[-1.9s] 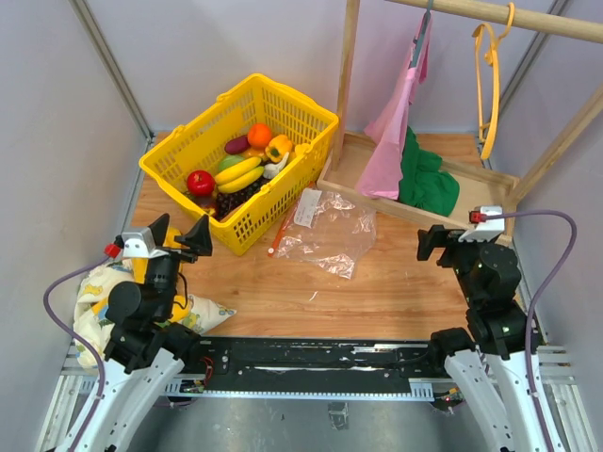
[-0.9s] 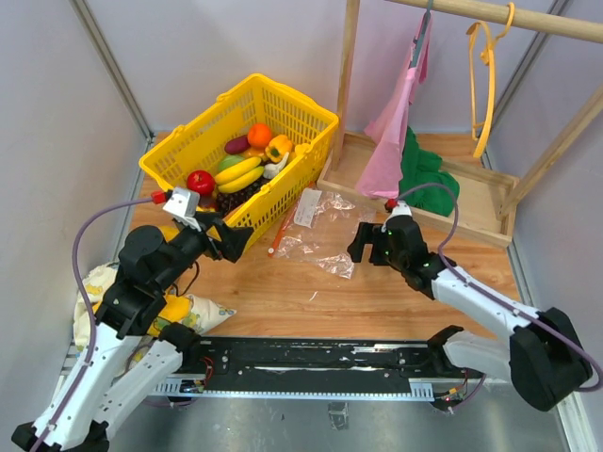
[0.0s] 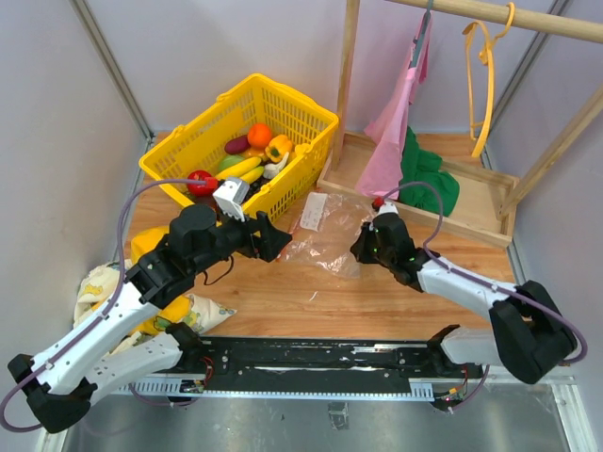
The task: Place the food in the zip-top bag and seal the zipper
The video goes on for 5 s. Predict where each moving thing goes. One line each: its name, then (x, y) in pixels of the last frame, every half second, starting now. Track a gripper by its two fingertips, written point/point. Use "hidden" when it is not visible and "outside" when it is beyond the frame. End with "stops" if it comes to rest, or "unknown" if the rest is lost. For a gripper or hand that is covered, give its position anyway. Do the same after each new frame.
clear zip-top bag with orange zipper: (330, 234) (342, 229) (341, 234) (336, 237) (345, 261) (358, 259) (367, 256) (367, 256) (367, 256) (368, 252) (370, 247)
robot's left gripper: (264, 224)/(291, 235) (268, 225)/(295, 231) (272, 221)/(299, 226) (278, 225)/(305, 228) (274, 228)/(301, 230) (270, 226)/(298, 229) (267, 224)/(295, 227) stops
robot's right gripper: (352, 249)/(352, 249) (360, 243)/(360, 243) (361, 243)/(361, 243) (356, 250)/(356, 250) (370, 270)/(371, 269) (395, 260)/(407, 259) (394, 250)/(421, 246) (337, 259)/(365, 247) (321, 256)/(348, 245) (328, 251)/(339, 247) (338, 245)/(338, 245)

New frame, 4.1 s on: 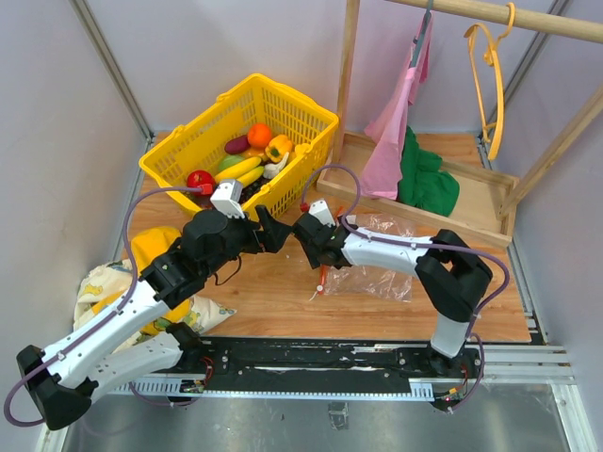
clear zip-top bag with orange zipper: (367, 256) (369, 251) (370, 246) (355, 236) (336, 238) (321, 241) (318, 243) (318, 237) (320, 233) (322, 229) (326, 226)
robot's left gripper: (261, 225)/(290, 226) (261, 226)/(290, 227) (266, 228)/(294, 230) (282, 233)/(306, 235) (299, 235)/(316, 235) (305, 239)/(310, 239) (307, 237)/(307, 237) (309, 232)/(309, 232) (315, 234)/(315, 234) (309, 227)/(309, 227) (313, 229)/(313, 229)
robot's right gripper: (321, 256)/(347, 246) (331, 250)/(336, 249) (340, 241)/(340, 241) (337, 236)/(337, 236) (325, 239)/(325, 238) (318, 242)/(318, 242) (315, 247)/(321, 243) (314, 232)/(337, 221) (314, 225)/(342, 218) (333, 227)/(362, 222) (320, 230)/(346, 225)

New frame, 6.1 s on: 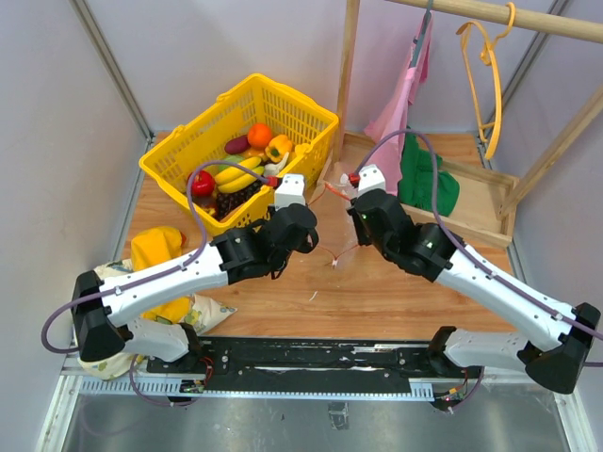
clear zip-top bag with orange zipper: (334, 218) (338, 220) (338, 234) (335, 236) (345, 235) (355, 234) (360, 231) (357, 226) (360, 219) (363, 216) (364, 214)
robot's left gripper: (303, 222)/(303, 222) (309, 224)/(312, 224) (308, 215)/(319, 218) (307, 219)/(307, 219) (304, 224)/(304, 224) (315, 223)/(315, 223) (327, 234)/(327, 234) (325, 227)/(329, 228) (310, 214)/(332, 219) (258, 187)/(292, 187) (206, 149)/(241, 146)
robot's right gripper: (358, 220)/(360, 219) (353, 223)/(354, 223) (338, 237)/(339, 237) (353, 235)/(356, 233) (375, 222)/(376, 222) (391, 209)/(392, 209) (404, 212)/(404, 212) (391, 213)/(391, 213) (384, 212)/(385, 212) (392, 210)/(392, 210) (391, 211)/(391, 211)

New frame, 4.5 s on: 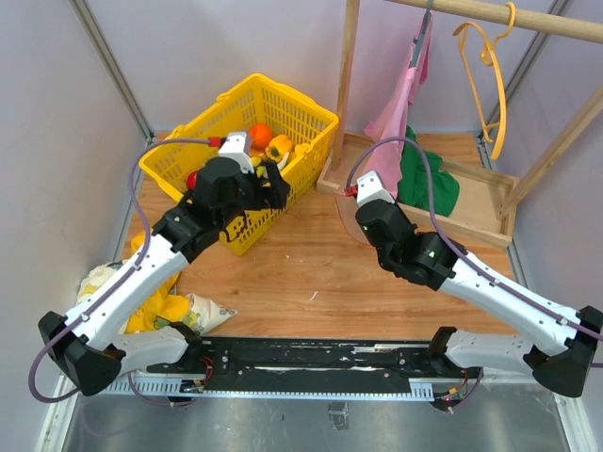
clear zip-top bag with orange zipper: (363, 216) (364, 214) (364, 214) (364, 214) (364, 214) (364, 214) (359, 215) (356, 217) (355, 219) (350, 224) (345, 229)
red apple: (200, 183) (200, 183) (200, 183) hidden hidden (198, 153) (228, 151) (271, 176) (314, 199) (318, 210) (320, 219)
robot's left gripper: (255, 184)/(288, 185) (204, 149)/(239, 146) (186, 168)/(218, 164) (187, 188)/(216, 181) (189, 189)/(215, 182) (188, 167)/(216, 159) (217, 159)/(245, 157) (272, 186)/(294, 193) (308, 201)/(327, 213) (317, 212)/(336, 222) (309, 222)/(332, 230)
robot's right gripper: (391, 210)/(392, 210) (391, 211)/(391, 211) (391, 211)/(391, 211) (390, 210)/(390, 210) (389, 210)/(390, 210) (389, 210)/(390, 210) (384, 212)/(384, 212) (377, 214)/(377, 214) (369, 218)/(369, 218) (359, 218)/(359, 218) (352, 219)/(352, 219)

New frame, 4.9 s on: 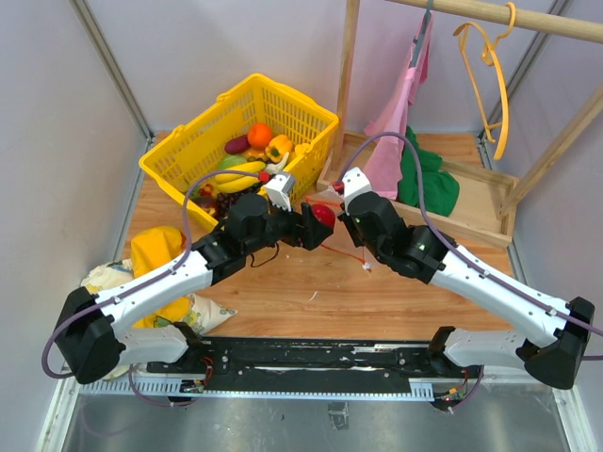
red apple: (319, 218) (326, 221) (323, 221) (341, 241) (351, 239) stops
robot's left gripper: (309, 221)/(332, 229) (316, 221)/(340, 231) (310, 222)/(337, 232) (311, 220)/(339, 231) (295, 213)/(324, 222) (240, 169)/(277, 173) (207, 170)/(242, 172) (195, 188)/(226, 188) (195, 203)/(224, 203) (197, 208)/(221, 209) (197, 195)/(222, 194)
robot's right gripper: (353, 218)/(353, 218) (346, 222)/(346, 222) (341, 224)/(341, 223) (344, 221)/(344, 221) (353, 219)/(353, 219) (358, 218)/(359, 218) stops

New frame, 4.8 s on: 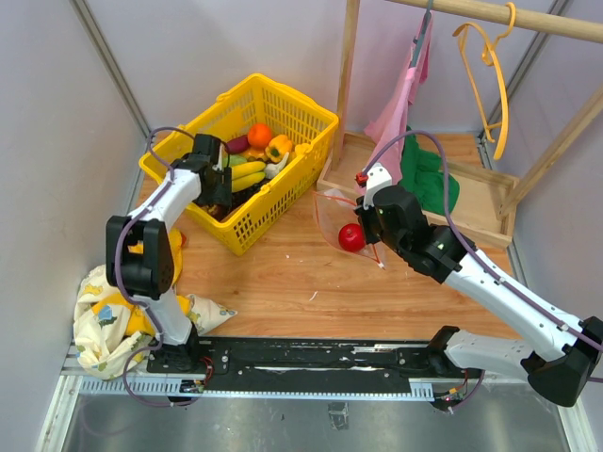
dark purple fruit: hidden hidden (236, 176) (286, 196) (325, 214) (330, 228) (330, 229) (338, 241) (341, 246) stops
robot's left gripper: (198, 204)/(222, 204) (203, 184)/(228, 184) (220, 164)/(246, 168) (280, 186)/(300, 202) (324, 203)/(340, 226) (329, 214)/(345, 236) (325, 214)/(344, 231) (321, 210)/(346, 226) (313, 214)/(339, 227) (298, 232)/(323, 239) (317, 245)/(317, 245)
robot's right gripper: (360, 218)/(360, 218) (361, 219)/(361, 219) (361, 219)/(361, 219) (359, 220)/(359, 220) (355, 222)/(355, 222) (353, 223)/(353, 223) (349, 224)/(349, 224) (348, 224)/(348, 224) (349, 223)/(349, 223) (350, 222)/(350, 222) (355, 223)/(355, 222)

